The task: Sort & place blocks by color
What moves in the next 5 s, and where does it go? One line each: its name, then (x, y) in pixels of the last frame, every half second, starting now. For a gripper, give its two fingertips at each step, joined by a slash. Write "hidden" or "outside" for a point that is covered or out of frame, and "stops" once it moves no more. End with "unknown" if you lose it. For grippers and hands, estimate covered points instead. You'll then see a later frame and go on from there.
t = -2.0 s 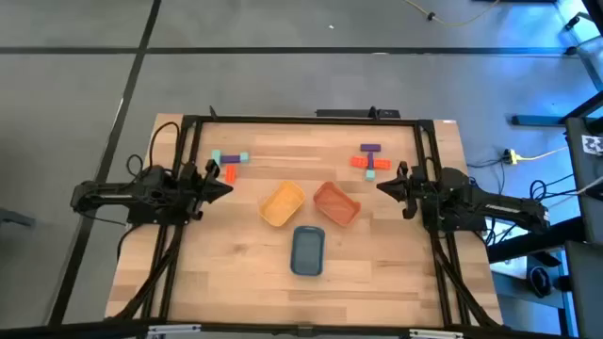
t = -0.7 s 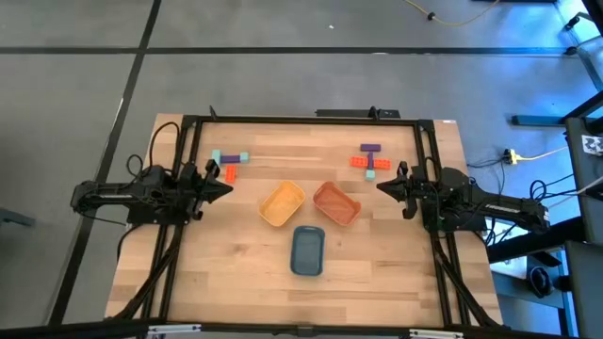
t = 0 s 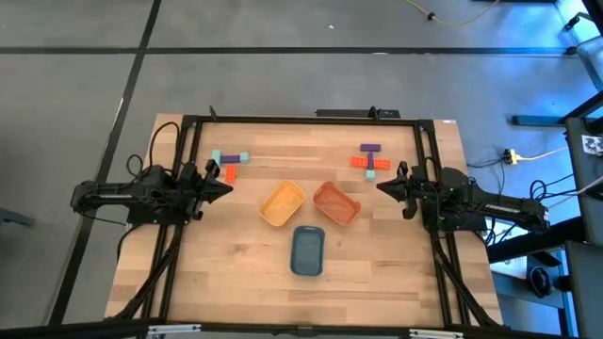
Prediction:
robot's right gripper: (377, 187)/(377, 186) (377, 187)/(377, 186) (377, 187)/(377, 186) (377, 187)/(377, 186) (382, 177)/(381, 177) (413, 134)/(412, 133) (377, 154)/(388, 145) (386, 171)/(395, 157) (385, 171)/(389, 155) (384, 172)/(387, 158) (389, 169)/(391, 162)

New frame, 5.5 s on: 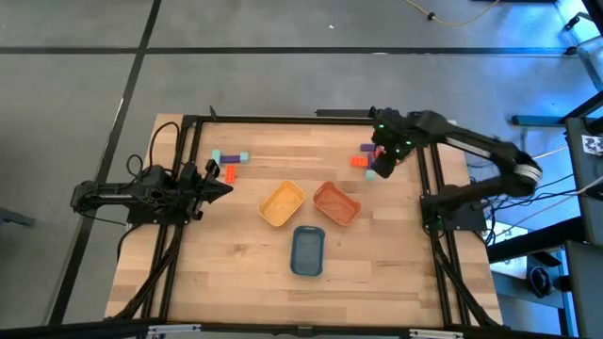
orange studded block: (382, 154) (339, 166) (318, 177) (319, 176) (319, 177) (318, 177) (315, 177) (312, 176) (303, 171) (291, 176) (279, 180)
robot's left gripper: (233, 190)/(233, 190) (233, 189)/(233, 189) (230, 176)/(230, 176) (263, 168)/(262, 175) (306, 166)/(306, 180) (318, 165)/(320, 179) (320, 167)/(321, 181) (320, 171)/(321, 179) (304, 158)/(305, 166) (286, 166)/(286, 174) (284, 173)/(284, 180)
robot's right gripper: (379, 164)/(384, 159) (328, 174)/(330, 168) (314, 184)/(315, 177) (317, 184)/(317, 176) (317, 185)/(317, 177) (316, 187)/(316, 178) (311, 188)/(311, 179) (311, 188)/(312, 179) (330, 184)/(334, 163) (345, 184)/(349, 166) (346, 180)/(346, 162)

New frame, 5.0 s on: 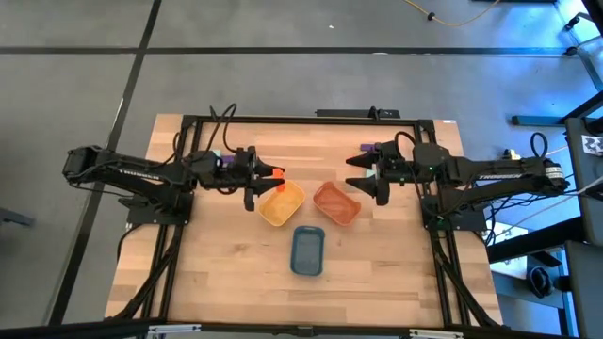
orange studded block: (279, 180) (284, 186) (288, 193) hidden hidden (288, 198) stops
robot's left gripper: (284, 173)/(284, 180) (287, 174)/(289, 181) (294, 193)/(293, 201) (293, 198)/(290, 205) (293, 192)/(289, 202) (292, 185)/(288, 197) (280, 146)/(283, 159) (254, 154)/(254, 166) stops
robot's right gripper: (346, 180)/(346, 162) (346, 181)/(346, 163) (345, 180)/(346, 162) (345, 178)/(347, 161) (345, 177)/(347, 159) (345, 177)/(347, 159) (345, 175)/(347, 157) (345, 175)/(347, 157) (345, 175)/(347, 157) (351, 171)/(367, 162) (363, 173)/(383, 171)

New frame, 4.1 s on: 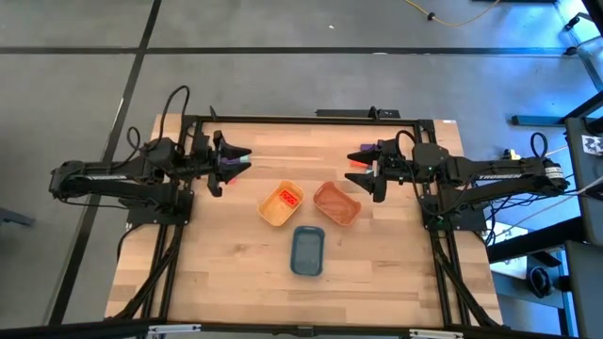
teal cube: (369, 175) hidden hidden hidden hidden hidden hidden (346, 183) (340, 178) (337, 185) hidden
robot's right gripper: (345, 175)/(347, 157) (357, 172)/(375, 165) (363, 171)/(383, 171) (360, 173)/(380, 173) (362, 175)/(377, 176) (366, 179)/(373, 178) (370, 186)/(377, 182) (339, 187)/(340, 181) (336, 182)/(336, 176) (334, 188)/(335, 181) (348, 209)/(350, 202)

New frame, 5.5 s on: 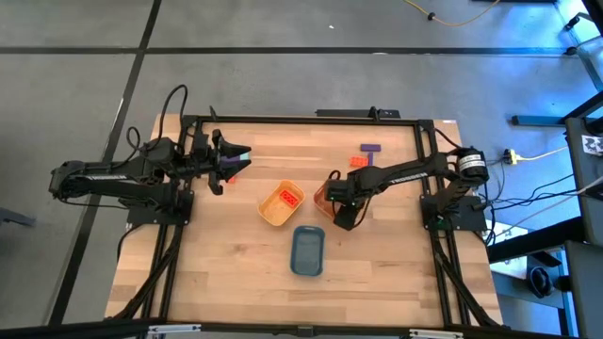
robot's left gripper: (251, 149)/(251, 160) (251, 149)/(251, 161) (251, 149)/(251, 161) (251, 148)/(251, 159) (251, 150)/(251, 162) (252, 143)/(255, 152) (218, 169)/(229, 171) (221, 166)/(233, 169) (221, 168)/(235, 170) (223, 172)/(237, 174) (225, 176)/(235, 177)
robot's right gripper: (347, 214)/(351, 206) (345, 216)/(352, 204) (349, 208)/(355, 191) (343, 194)/(346, 181) (347, 173)/(346, 156) stops

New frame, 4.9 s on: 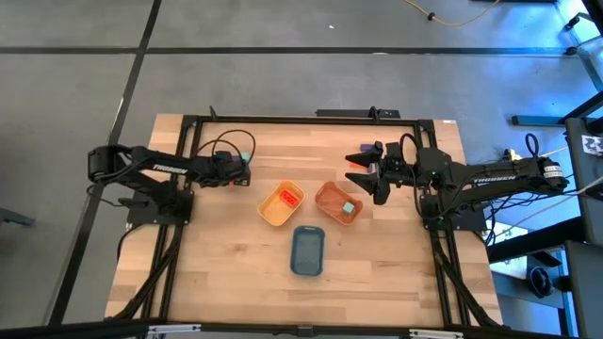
orange studded block: (230, 173) hidden (261, 140) (269, 153) (269, 152) (274, 169) (276, 195) hidden hidden (282, 204) (282, 204)
robot's left gripper: (224, 175)/(236, 176) (232, 171)/(238, 172) (262, 142)/(265, 148) (272, 152)/(273, 160) (272, 151)/(273, 159) (278, 167)/(279, 175) (280, 201)/(276, 208) (282, 205)/(277, 210) (285, 202)/(279, 210) (283, 190)/(277, 199) (285, 155)/(285, 167)

